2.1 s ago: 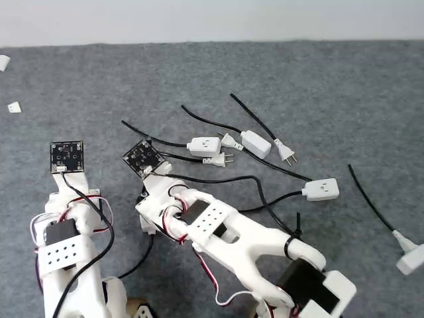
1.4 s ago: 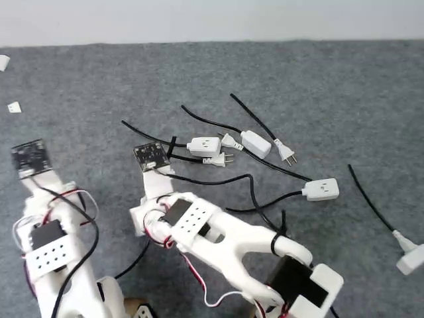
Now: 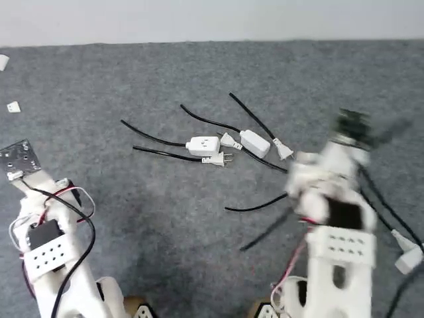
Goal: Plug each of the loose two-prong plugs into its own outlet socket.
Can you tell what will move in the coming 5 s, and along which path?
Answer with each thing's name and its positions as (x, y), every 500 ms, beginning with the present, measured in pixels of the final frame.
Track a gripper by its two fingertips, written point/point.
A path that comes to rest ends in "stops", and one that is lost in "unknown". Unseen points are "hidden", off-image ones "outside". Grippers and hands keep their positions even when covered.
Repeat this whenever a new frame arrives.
white outlet socket with black cord: (319, 189) (319, 189) (319, 189) (319, 189) (319, 189) (312, 196) hidden hidden hidden hidden hidden
right gripper: (318, 174)/(333, 185) (412, 219)/(423, 233) (402, 210)/(418, 229) (358, 193)/(377, 212) (320, 182)/(338, 199) (305, 188)/(323, 202) (277, 196)/(295, 202) (237, 201)/(256, 197) (237, 201)/(256, 195) (240, 211)/(259, 204) (235, 213)/(253, 204)

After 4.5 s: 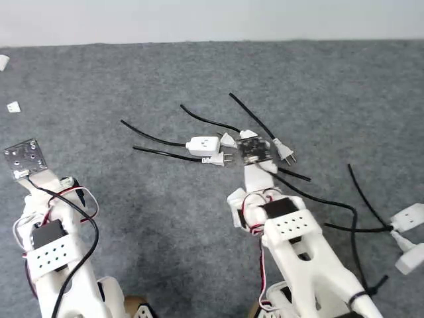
white outlet socket with black cord: hidden hidden (236, 207) (242, 207) (249, 206) (253, 205) (250, 206) (250, 207) (252, 206) (248, 207) (242, 211)
right gripper: (240, 211)/(259, 204) (235, 213)/(253, 204) (231, 216)/(248, 204) (236, 214)/(254, 205) (248, 210)/(268, 204) (255, 209)/(276, 203) (245, 213)/(266, 204) (243, 214)/(264, 206) (249, 211)/(271, 203) (243, 212)/(263, 202) (233, 215)/(252, 204)

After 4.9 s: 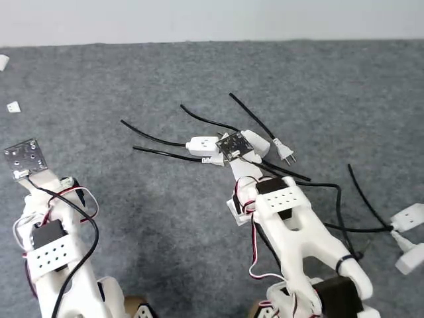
white outlet socket with black cord: (244, 209) (232, 216) hidden (227, 217) (226, 218) (221, 222) (214, 227) (213, 229) (215, 233) (215, 228) (226, 205)
right gripper: (235, 213)/(254, 202) (226, 223)/(244, 210) (223, 228)/(242, 213) (230, 225)/(249, 210) (231, 224)/(250, 209) (222, 226)/(242, 211) (218, 231)/(237, 215) (209, 241)/(228, 223) (208, 241)/(225, 226) (205, 233)/(225, 221) (216, 205)/(237, 202)

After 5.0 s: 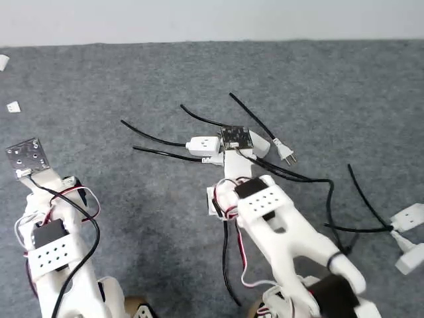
white two-prong plug with black cord: (283, 149) (283, 149) (283, 149) (283, 149) (283, 149) (283, 149) (281, 149) (281, 148) (282, 147) (283, 146) (258, 157)
white outlet socket with black cord: (255, 144) (255, 144) (255, 144) (255, 144) (251, 140) (248, 140) (247, 141) (249, 139) stops
left gripper: (68, 205)/(77, 201) (68, 205)/(77, 201) (68, 205)/(77, 201) (68, 205)/(77, 201) (69, 205)/(77, 201) (69, 205)/(78, 201) (69, 205)/(78, 201) (70, 205)/(78, 201) (73, 205)/(81, 202) (76, 205)/(85, 202) (83, 202)/(92, 201)
right gripper: (216, 205)/(237, 202) (215, 206)/(238, 202) (237, 182)/(260, 178) (270, 151)/(293, 154) (264, 146)/(289, 142) (262, 146)/(285, 136) (265, 147)/(284, 136) (271, 145)/(281, 137) (273, 142)/(283, 136) (275, 139)/(285, 134) (249, 150)/(260, 145)

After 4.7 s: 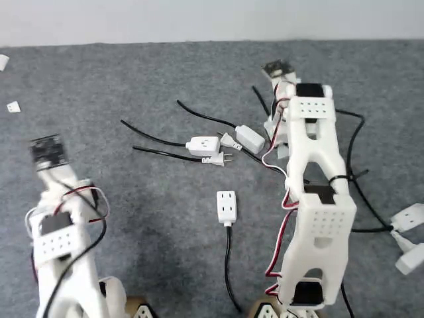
white two-prong plug with black cord: (284, 145) (240, 165) (197, 185) (176, 187) (181, 176) (168, 206) (172, 207) (185, 203) (227, 177) (240, 177) (236, 180)
left gripper: (77, 205)/(86, 202) (88, 201)/(97, 201) (98, 197)/(107, 199) (105, 195)/(114, 199) (106, 196)/(115, 200) (109, 196)/(118, 201) (110, 211)/(118, 216) (111, 223)/(118, 229) stops
right gripper: (276, 138)/(286, 134) (232, 159)/(243, 153) (188, 180)/(199, 173) (167, 183)/(178, 175) (172, 171)/(184, 164) (159, 202)/(170, 194) (163, 204)/(174, 195) (176, 199)/(188, 191) (221, 173)/(233, 170) (234, 172)/(247, 169) (230, 176)/(242, 172)

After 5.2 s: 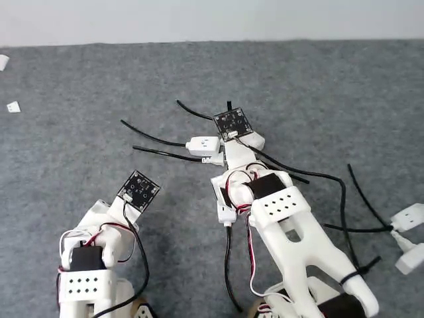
white outlet socket with black cord: (408, 218) (408, 218) (408, 218) (408, 218) (408, 218) (408, 218) (408, 218) (408, 218) (417, 213) stops
white outlet socket with black cord: (227, 207) (227, 207) (227, 207) (227, 208) (228, 212) (230, 220) (224, 218) (277, 187) (351, 215) (340, 227) (337, 229)
white two-prong plug with black cord: (233, 181) (231, 180) (230, 179) (230, 180) (228, 186) (229, 194) (220, 191) (282, 158) (371, 187) (362, 205) (360, 208)
right gripper: (227, 177)/(238, 173) (225, 176)/(237, 172) (224, 175)/(236, 171) (224, 176)/(236, 172) (222, 184)/(234, 180) (219, 206)/(239, 197) (213, 214)/(233, 205) (268, 183)/(288, 179) (347, 203)/(366, 211) (316, 169)/(338, 170) (265, 148)/(287, 139)

